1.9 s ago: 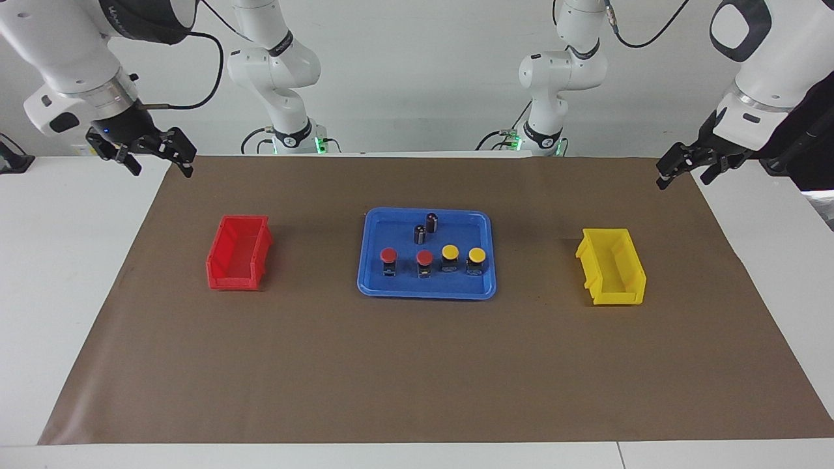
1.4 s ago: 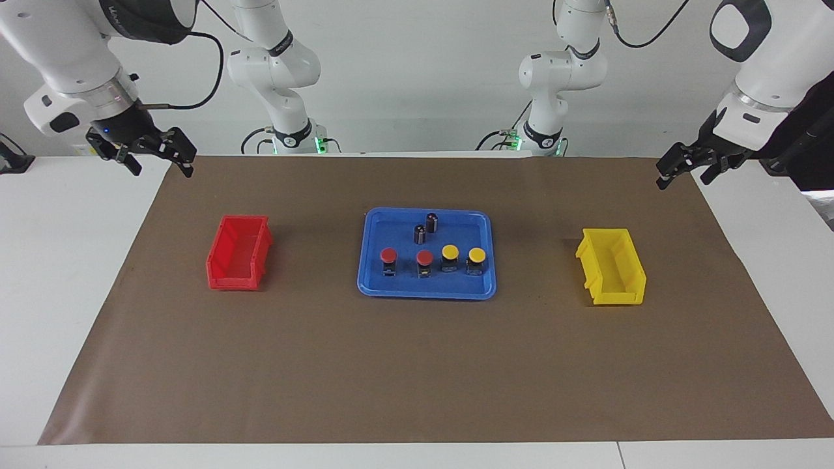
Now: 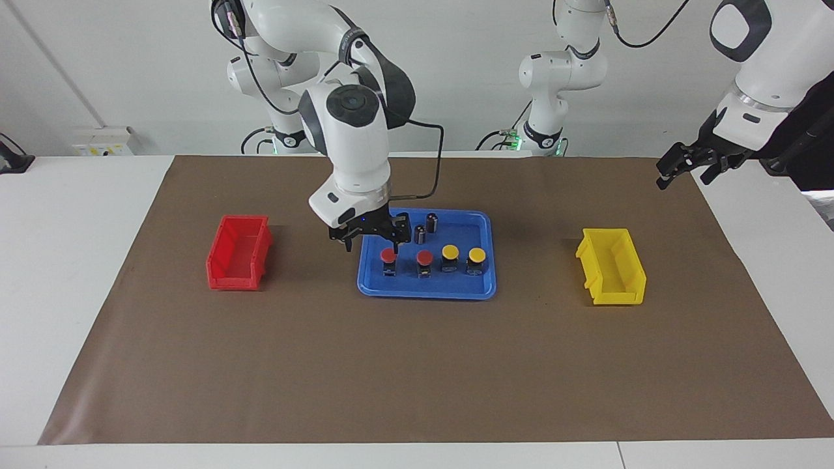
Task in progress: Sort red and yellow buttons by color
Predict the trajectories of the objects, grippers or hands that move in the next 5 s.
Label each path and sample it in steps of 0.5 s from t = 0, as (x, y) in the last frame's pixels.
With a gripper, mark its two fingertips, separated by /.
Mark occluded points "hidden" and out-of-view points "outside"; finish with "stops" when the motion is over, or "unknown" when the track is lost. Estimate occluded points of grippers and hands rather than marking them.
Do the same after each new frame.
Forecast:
red push button: (388, 262) (388, 262) (388, 262) (388, 262) (386, 261) (299, 235) (230, 222) (238, 235) (241, 240) stops
robot's left gripper: (664, 186)/(705, 180) (664, 186)/(705, 180) (664, 186)/(705, 180) (662, 186)/(703, 181) (658, 180)/(702, 180) (659, 179)/(703, 180) (659, 179)/(703, 180) (653, 190)/(697, 190) (505, 224)/(541, 220) (473, 253)/(501, 249) (470, 254)/(498, 250)
robot's right gripper: (350, 248)/(393, 250) (366, 263)/(404, 265) (373, 263)/(407, 264) (378, 261)/(402, 261) (381, 261)/(397, 261) (275, 229)/(293, 229) (214, 215)/(231, 213) (229, 230)/(245, 228) (233, 237)/(248, 235) (232, 239)/(252, 236) (220, 230)/(244, 226)

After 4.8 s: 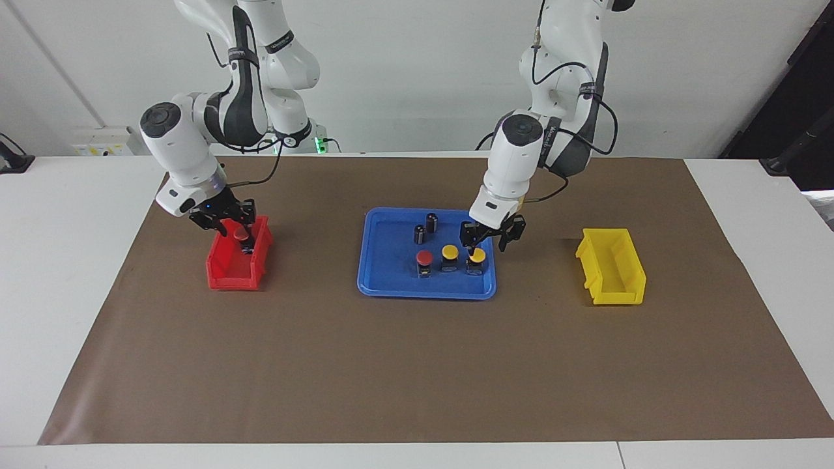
yellow push button: (476, 261) (476, 261) (476, 261) (484, 256) (511, 242) (606, 239) (625, 244) (615, 251) stops
robot's left gripper: (471, 254)/(499, 250) (465, 254)/(493, 250) (467, 255)/(491, 252) (465, 257)/(488, 253) (490, 242)/(506, 238) (607, 232)/(623, 228) (621, 239)/(635, 235) (607, 248)/(621, 245) (604, 248)/(625, 244) (617, 235)/(643, 229) (541, 234)/(577, 226)
robot's right gripper: (226, 235)/(249, 232) (206, 214)/(233, 210) (227, 204)/(259, 199) (219, 202)/(261, 197) (222, 201)/(266, 198) (306, 218)/(348, 217) (385, 252)/(425, 254) (405, 263)/(441, 264) (408, 269)/(436, 269) stops

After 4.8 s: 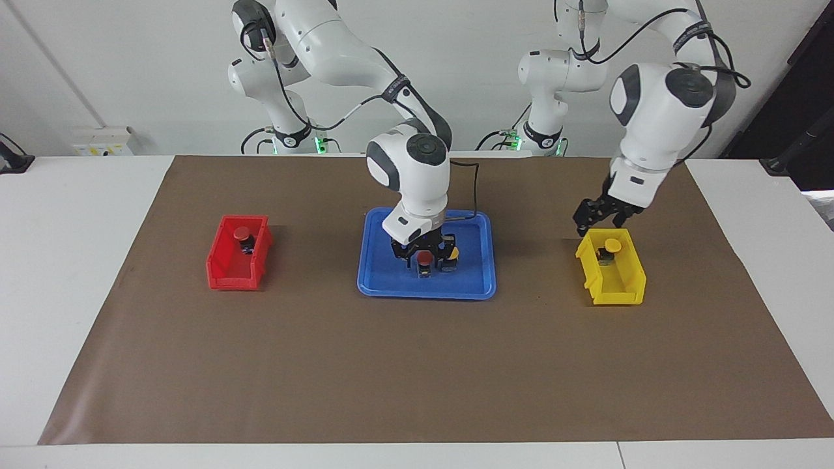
red push button: (424, 263) (423, 263) (382, 259) (327, 254) (222, 250) (230, 257) (238, 258) stops
yellow push button: (450, 258) (450, 258) (450, 258) (450, 258) (450, 258) (450, 258) (466, 257) (553, 260) (645, 264) (647, 268) (636, 274)
robot's left gripper: (582, 234)/(614, 226) (531, 238)/(566, 229) (532, 238)/(568, 229) (480, 248)/(515, 240) (430, 252)/(463, 245) (435, 258)/(458, 253) (452, 262)/(466, 258) (568, 256)/(583, 249) (643, 262)/(659, 257) (644, 267)/(659, 262) (632, 273)/(647, 269)
robot's right gripper: (410, 265)/(435, 266) (413, 265)/(434, 265) (415, 265)/(431, 265) (310, 252)/(329, 251) (205, 249)/(224, 247) (219, 259)/(236, 257) (225, 260)/(242, 258) (229, 260)/(246, 258) (225, 258)/(248, 255) (213, 248)/(239, 244) (181, 210)/(227, 205)

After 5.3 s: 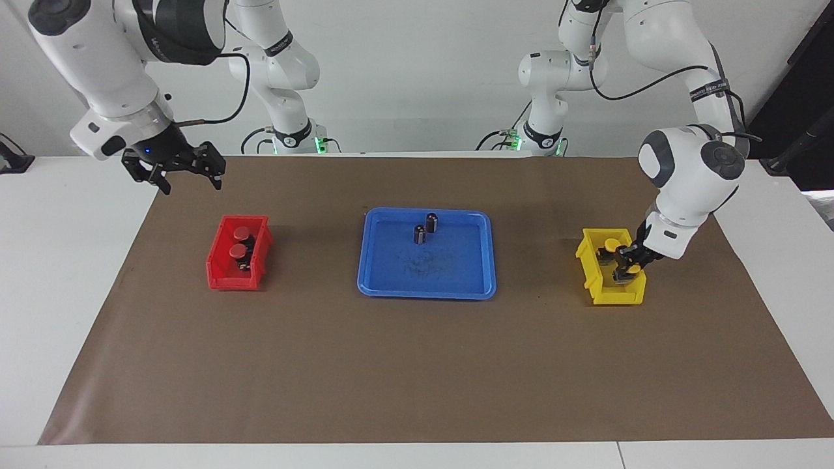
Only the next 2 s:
robot's left gripper: (622, 271)/(637, 267) (613, 273)/(627, 270) (609, 273)/(632, 268) (627, 256)/(654, 250) (639, 214)/(679, 207)
robot's right gripper: (167, 187)/(215, 183) (149, 170)/(199, 168) (146, 169)/(195, 167) stops

